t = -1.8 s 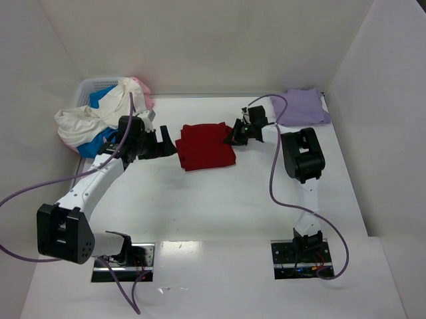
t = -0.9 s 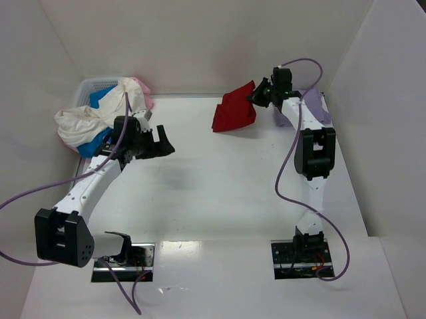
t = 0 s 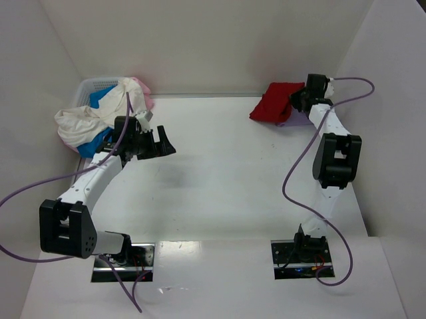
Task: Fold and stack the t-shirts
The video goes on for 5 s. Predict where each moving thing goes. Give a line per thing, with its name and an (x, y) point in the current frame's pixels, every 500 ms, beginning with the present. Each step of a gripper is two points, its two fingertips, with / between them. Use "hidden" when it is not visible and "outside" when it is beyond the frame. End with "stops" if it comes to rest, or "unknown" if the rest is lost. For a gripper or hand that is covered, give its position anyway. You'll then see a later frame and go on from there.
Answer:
red t-shirt: (277, 103) (282, 108) (292, 114) (292, 118) stops
robot's left gripper: (157, 154)/(175, 150) (157, 153)/(175, 150) (159, 153)/(176, 151) (159, 154)/(176, 151) (160, 157)/(177, 154) (161, 156)/(178, 153) (162, 156)/(178, 153) (164, 157)/(180, 154) (165, 152)/(180, 150) (182, 146)/(196, 148) (213, 133)/(227, 135)
robot's right gripper: (290, 98)/(290, 98) (298, 106)/(298, 106) (309, 113)/(309, 115) (305, 108)/(312, 124) (293, 110)/(309, 122) (283, 99)/(302, 107) (282, 120)/(287, 121) (289, 111)/(300, 115) (295, 110)/(310, 115) (294, 108)/(313, 115) (296, 106)/(317, 114)

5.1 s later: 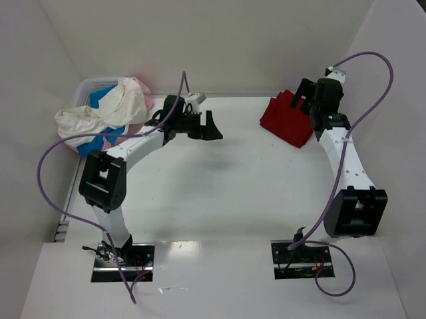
red t-shirt: (292, 118) (292, 118) (292, 118) (292, 118) (292, 118) (292, 118) (291, 116) (289, 117) (277, 122) (272, 127) (272, 127)
lavender t-shirt: (305, 108) (305, 108) (305, 108) (305, 108) (305, 108) (305, 108) (306, 107) (306, 108) (300, 115) (296, 121) (296, 121)
robot's left gripper: (209, 135)/(222, 137) (214, 130)/(229, 132) (211, 133)/(226, 136) (207, 137)/(221, 139) (206, 144)/(219, 145) (205, 147)/(218, 148) stops
robot's right gripper: (296, 99)/(318, 108) (294, 130)/(313, 139) (295, 105)/(314, 113) (296, 109)/(315, 114) (297, 127)/(316, 133) (297, 128)/(315, 134) (301, 131)/(304, 132) (295, 133)/(298, 134) (275, 142)/(278, 143) (268, 143)/(282, 149) (268, 148)/(284, 162)

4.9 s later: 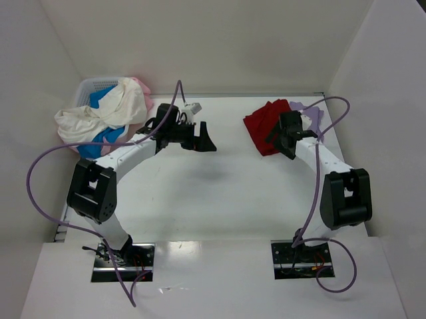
red t-shirt: (272, 127) (272, 127) (272, 127) (272, 127) (271, 127) (270, 126) (273, 112) (278, 109) (287, 109) (291, 110) (294, 114)
robot's right gripper: (270, 143)/(285, 153) (273, 146)/(287, 162) (276, 143)/(287, 160) (283, 134)/(292, 152) (282, 134)/(288, 147) (285, 137)/(285, 137) (286, 104)/(286, 104) (299, 101)/(299, 101) (308, 105)/(308, 105) (314, 104)/(314, 104) (319, 114)/(320, 114)

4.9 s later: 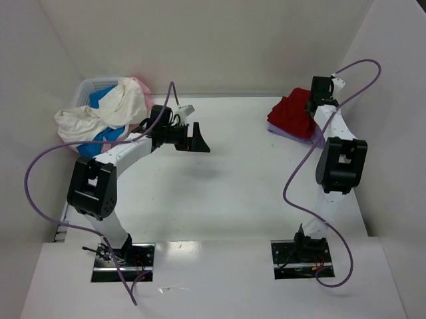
red t-shirt: (294, 114) (297, 116) (302, 119) stops
robot's left gripper: (197, 149)/(210, 150) (197, 149)/(210, 150) (197, 150)/(210, 150) (197, 150)/(210, 150) (196, 148)/(209, 148) (193, 143)/(207, 144) (184, 135)/(200, 137) (159, 128)/(179, 129) (159, 129)/(179, 130) (161, 136)/(180, 136) (165, 134)/(183, 135)
robot's right gripper: (316, 111)/(316, 111) (321, 114)/(322, 114) (325, 115)/(337, 125) (320, 128)/(322, 130) (312, 125)/(316, 129) (321, 124)/(328, 130) (290, 126)/(290, 126) (264, 115)/(272, 119) (267, 111)/(286, 116) (278, 116)/(287, 118) (283, 124)/(284, 125)

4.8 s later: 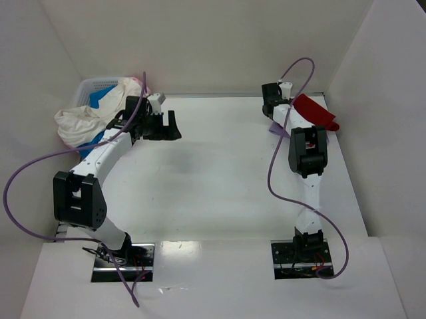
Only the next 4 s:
red t-shirt: (304, 120) (304, 120) (304, 120) (304, 120) (304, 119) (304, 118) (304, 116) (303, 112) (300, 109)
robot's right gripper: (280, 117)/(285, 118) (283, 122)/(285, 123) (276, 127)/(289, 130) (278, 118)/(293, 123) (295, 139)/(295, 139) (302, 149)/(302, 149) (307, 141)/(308, 141) (297, 133)/(314, 141) (285, 118)/(305, 129)

